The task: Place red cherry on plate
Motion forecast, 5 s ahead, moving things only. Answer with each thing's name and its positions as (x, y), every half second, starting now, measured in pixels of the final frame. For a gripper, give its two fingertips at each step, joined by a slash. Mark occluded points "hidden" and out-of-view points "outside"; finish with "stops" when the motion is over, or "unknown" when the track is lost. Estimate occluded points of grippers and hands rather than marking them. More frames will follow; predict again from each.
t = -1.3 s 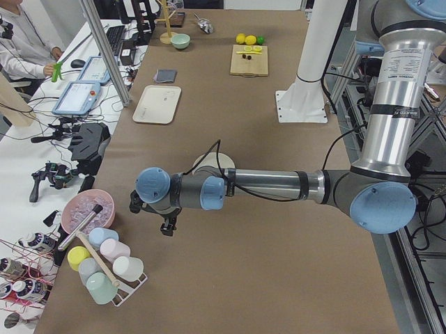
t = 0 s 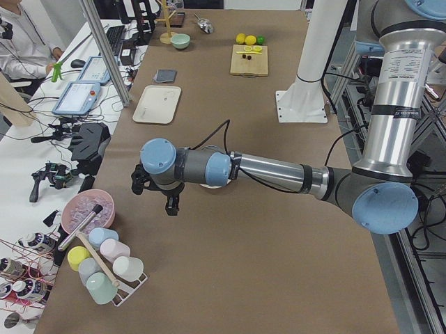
round cream plate: (214, 170) (214, 170) (214, 170) (214, 170) (214, 170) (215, 169) (217, 168) (219, 167) (214, 149) (206, 124) (199, 98)
robot's left gripper: (176, 210)/(179, 185) (184, 196)/(186, 173) (197, 183)/(200, 163) (199, 196)/(203, 176) (204, 192)/(207, 174) (207, 193)/(210, 176) (209, 191)/(211, 178) (213, 185)/(213, 184) (217, 183)/(218, 183) (201, 144)/(201, 143) (194, 116)/(194, 115)

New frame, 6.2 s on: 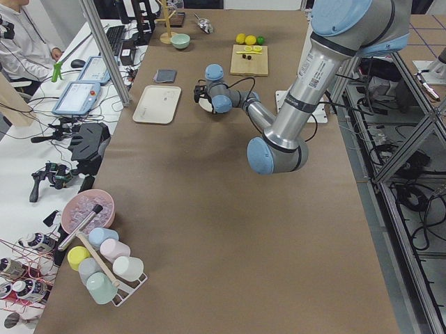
robot's left gripper: (215, 114)/(216, 113) (222, 115)/(222, 114) (222, 115)/(222, 110) (209, 113)/(211, 98) (190, 129)/(194, 111) (192, 166)/(195, 144) (195, 181)/(198, 158) (196, 190)/(198, 168) (195, 190)/(197, 168) (197, 187)/(200, 164) (200, 187)/(203, 164)
robot's right gripper: outside outside outside outside outside outside outside (223, 7)/(222, 2) (224, 19)/(224, 13) (235, 36)/(235, 29) (240, 46)/(240, 39)

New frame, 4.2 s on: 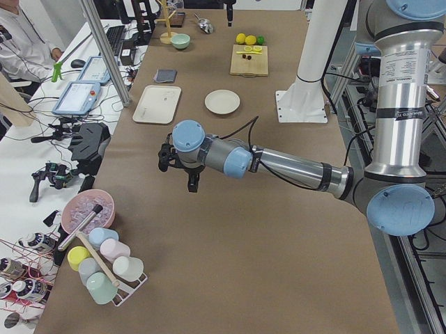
dark red cherry pair: (247, 57) (247, 57) (247, 57) (247, 57) (247, 57) (247, 58) (246, 56) (245, 54) (236, 37) (232, 39) (229, 44)
robot's right gripper: (229, 27)/(228, 21) (238, 43)/(238, 35) (241, 48)/(242, 41) (242, 58)/(244, 50) (242, 61)/(245, 55) (243, 62)/(245, 57) (244, 61)/(244, 60) (242, 56)/(242, 55) (234, 40)/(235, 39) (224, 24)/(224, 23) (223, 34)/(223, 33)

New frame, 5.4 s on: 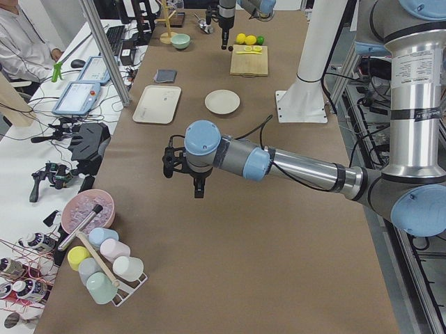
dark red cherry pair: (227, 48) (222, 71) (220, 90) (225, 96) (229, 102) stops
robot's left gripper: (198, 192)/(199, 168) (199, 194)/(200, 170) (199, 195)/(200, 171) (199, 196)/(200, 172) (199, 196)/(200, 172) (199, 194)/(200, 171) (201, 196)/(202, 172) (201, 199)/(204, 176) (198, 183)/(202, 161) (193, 174)/(198, 154) (188, 173)/(191, 152)
robot's right gripper: (223, 50)/(223, 48) (218, 75)/(218, 73) (214, 95)/(214, 92) (220, 102)/(220, 100) (223, 104)/(224, 101) (221, 100)/(222, 89) (224, 66)/(225, 56) (220, 36)/(220, 27) (222, 20)/(222, 12) (229, 8)/(229, 2) (229, 9)/(229, 3)

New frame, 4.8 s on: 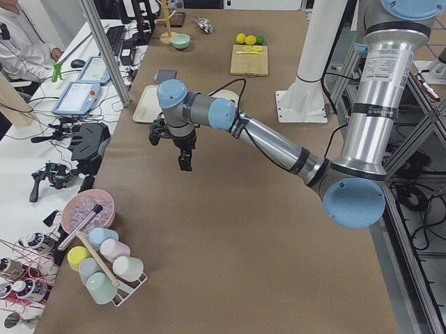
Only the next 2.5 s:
robot's left gripper: (189, 171)/(193, 151) (192, 183)/(197, 162) (205, 193)/(209, 170) (217, 203)/(222, 180) (214, 217)/(219, 193) (191, 226)/(195, 202)
robot's right gripper: (229, 7)/(229, 1) (232, 11)/(231, 5) (237, 11)/(235, 5) stops

